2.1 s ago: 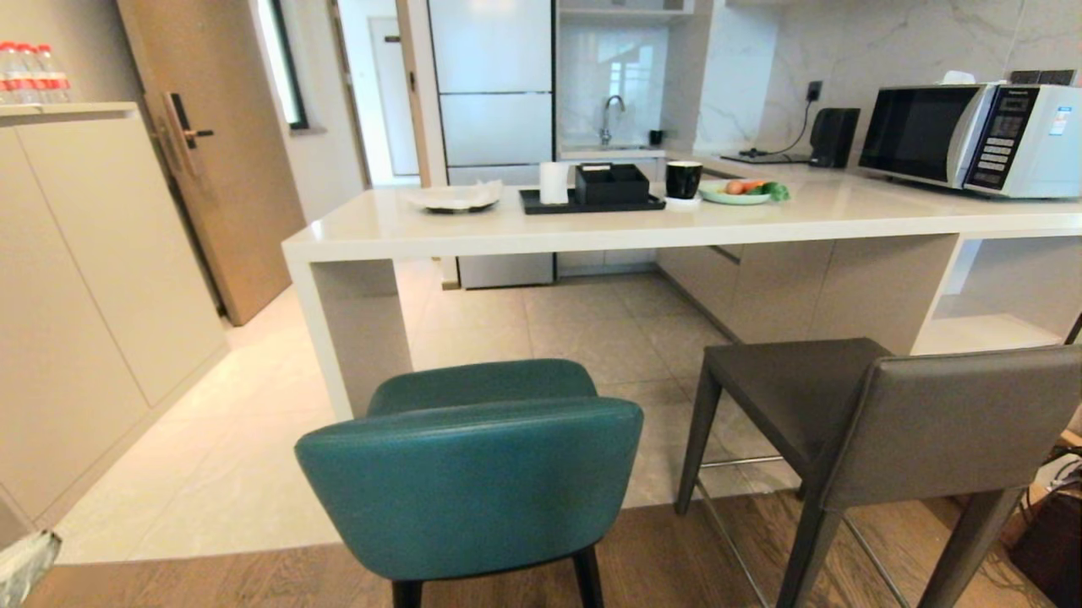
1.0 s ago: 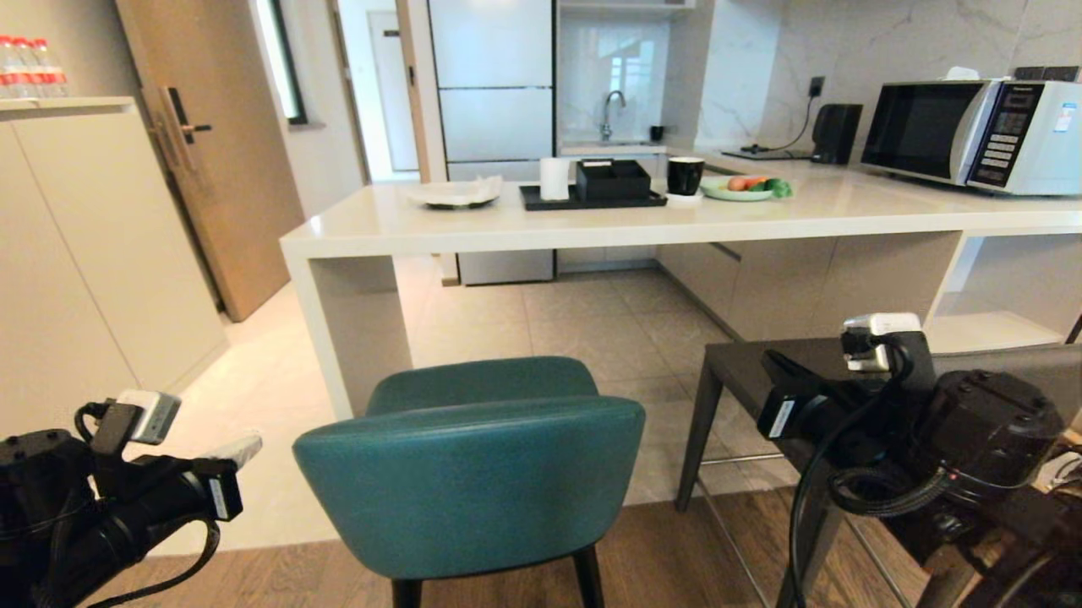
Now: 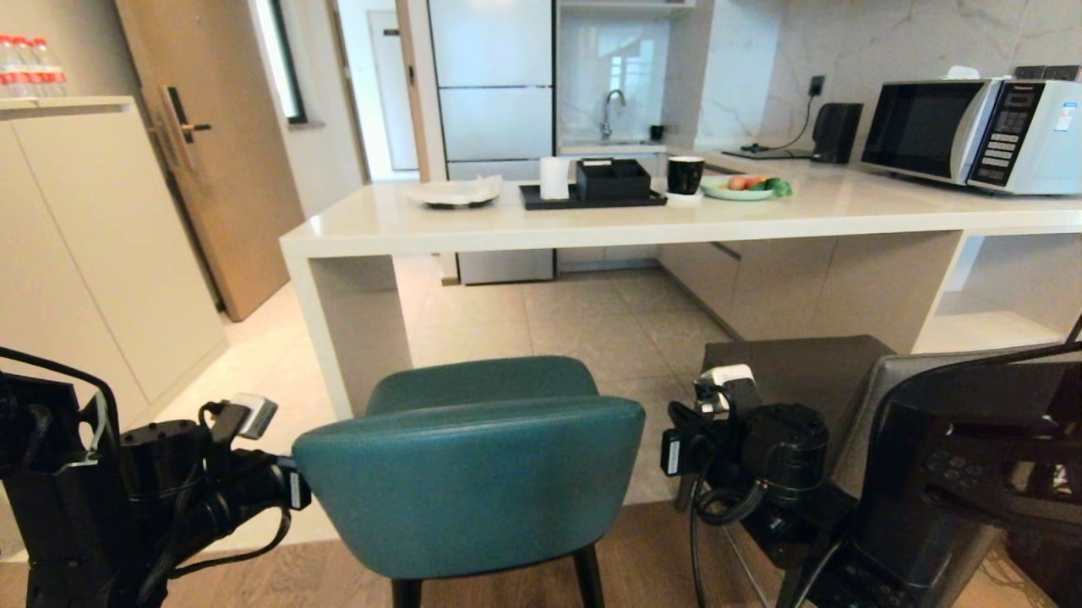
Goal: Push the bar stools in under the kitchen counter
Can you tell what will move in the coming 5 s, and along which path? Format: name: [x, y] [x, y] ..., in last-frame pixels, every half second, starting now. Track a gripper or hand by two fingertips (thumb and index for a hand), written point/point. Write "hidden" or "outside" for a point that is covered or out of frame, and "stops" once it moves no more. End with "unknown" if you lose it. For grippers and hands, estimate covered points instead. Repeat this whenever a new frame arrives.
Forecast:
teal bar stool: [478, 480] [484, 476] [486, 476] [482, 479] [478, 481] [482, 471] [490, 466] [495, 464] [494, 464] [495, 463] [501, 459]
robot's left gripper: [328, 437]/[330, 438] [338, 432]/[340, 432] [341, 431]/[343, 432] [340, 430]/[342, 431] [340, 428]/[342, 429] [362, 450]/[364, 451] [374, 440]/[376, 441] [358, 406]/[360, 407] [314, 450]/[316, 450] [347, 458]/[350, 458] [362, 465]/[365, 464]
robot's right gripper: [672, 397]/[673, 397] [657, 397]/[658, 397] [656, 398]/[657, 398] [651, 392]/[652, 392] [650, 392]/[651, 392] [635, 378]/[637, 378] [641, 380]/[642, 380] [656, 403]/[657, 403] [697, 352]/[698, 352] [663, 322]/[664, 322] [637, 328]/[638, 327]

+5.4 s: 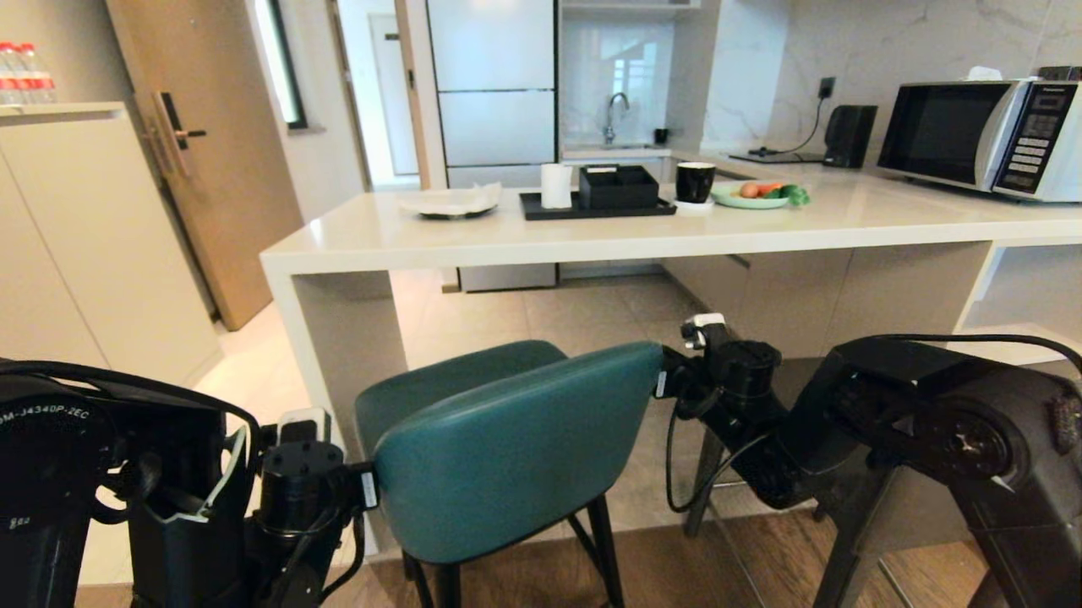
teal bar stool: [506, 456] [504, 445] [498, 437] [494, 433] [491, 431] [490, 431] [490, 431] [484, 432] stops
robot's left gripper: [361, 454]/[364, 454] [357, 425]/[359, 424] [347, 408]/[349, 407] [348, 412]/[351, 412] [339, 416]/[342, 416] [347, 432]/[350, 431] [343, 429]/[345, 429] [355, 432]/[358, 432] [339, 429]/[342, 429] [301, 421]/[304, 420] [333, 420]/[336, 419]
robot's right gripper: [639, 344]/[640, 344] [618, 347]/[619, 346] [587, 359]/[589, 358] [579, 368]/[580, 368] [663, 332]/[664, 332] [645, 296]/[646, 296] [631, 304]/[632, 304] [609, 321]/[609, 320] [587, 327]/[588, 327] [590, 337]/[591, 337] [601, 329]/[601, 328]

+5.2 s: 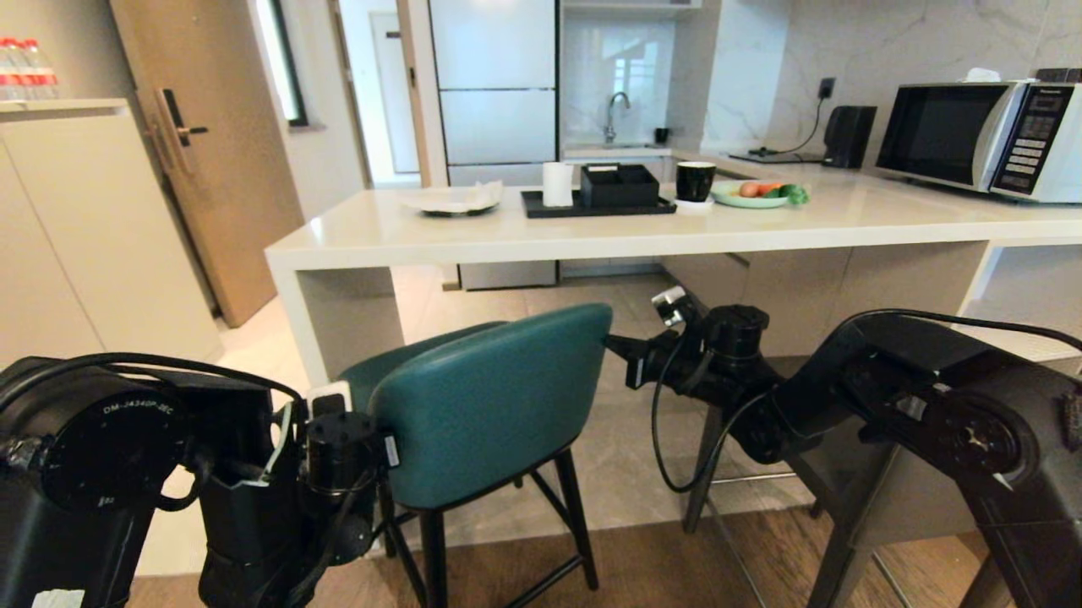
teal bar stool: [480, 424] [481, 423] [482, 422] [482, 422] [478, 425] [469, 433] [467, 434] [467, 434] [467, 434] [460, 440] [442, 450]
robot's left gripper: [360, 419]/[363, 419] [367, 416]/[369, 415] [346, 417]/[349, 416] [346, 420]/[349, 419] [345, 420]/[347, 419] [327, 431]/[329, 430] [305, 443]/[307, 442] [278, 451]/[281, 450] [283, 455]/[286, 454] [283, 455]/[286, 454] [255, 454]/[257, 453]
robot's right gripper: [603, 329]/[604, 329] [623, 317]/[624, 317] [624, 289]/[625, 289] [603, 321]/[603, 321] [597, 332]/[598, 332] [583, 357]/[583, 356] [593, 366]/[593, 365] [616, 296]/[617, 296] [580, 315]/[580, 314] [572, 334]/[573, 334] [563, 364]/[564, 364]

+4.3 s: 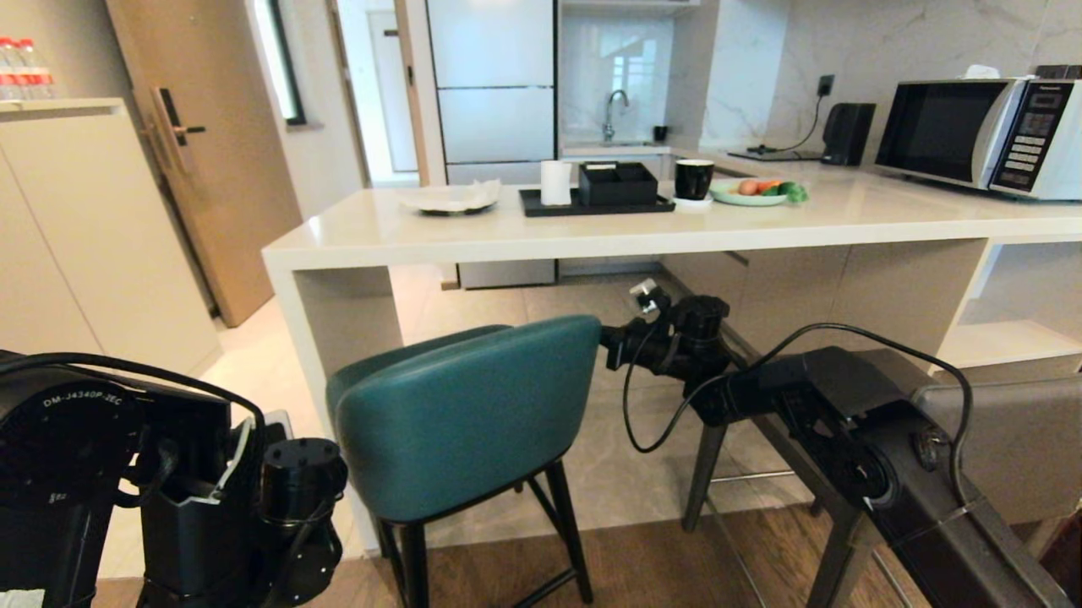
teal bar stool: [467, 434] [452, 446] [431, 454] [421, 449] [426, 447] [448, 446] [452, 443] [460, 441] [464, 440] [470, 438] [475, 436]
robot's left gripper: [285, 457]/[288, 456] [267, 457]/[270, 456] [241, 455]/[244, 454] [231, 425]/[234, 424] [248, 431]/[250, 430] [295, 417]/[297, 417] [307, 403]/[309, 403] [302, 397]/[304, 397] [304, 405]/[306, 405] [330, 388]/[332, 388] [337, 386]/[340, 386]
robot's right gripper: [575, 323]/[575, 323] [566, 354]/[566, 353] [556, 378]/[556, 377] [551, 376]/[552, 375] [551, 378]/[552, 378] [581, 369]/[582, 369] [607, 372]/[608, 372] stops

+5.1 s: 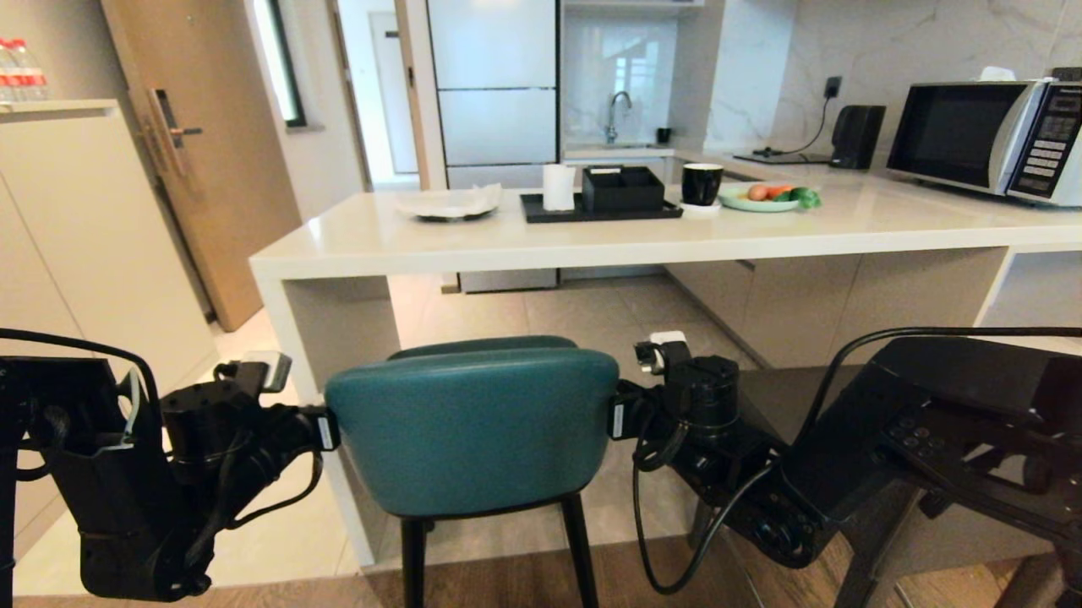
cardboard box: hidden hidden [372, 130] [328, 134] [292, 142] [231, 141] [148, 174] [60, 254] hidden hidden hidden
hand on the right: outside outside outside [372, 103]/[376, 113] [347, 102]/[352, 114] [310, 91]/[316, 106] [223, 94]/[233, 115] outside outside outside outside
robot's left gripper: [339, 386]/[341, 386] [340, 385]/[342, 385] [340, 385]/[342, 385] [333, 389]/[335, 389] [291, 391]/[294, 391] [205, 362]/[208, 362] [80, 332]/[84, 333] outside outside outside outside
robot's right gripper: [615, 375]/[616, 375] [614, 376]/[615, 376] [613, 376]/[614, 376] [612, 377]/[614, 377] [654, 366]/[655, 366] [760, 338]/[761, 337] [1072, 280]/[1075, 280] outside outside outside outside

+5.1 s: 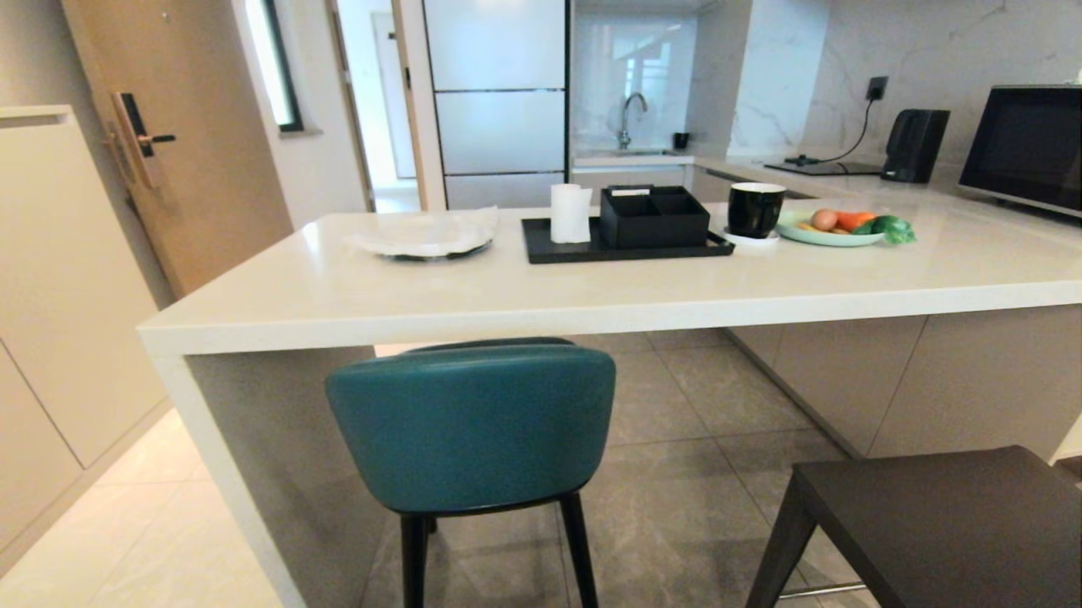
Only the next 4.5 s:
teal bar stool: [475, 434] [475, 434] [475, 434] [475, 434] [475, 434] [475, 434] [477, 432] [483, 413] [489, 382] [493, 360]

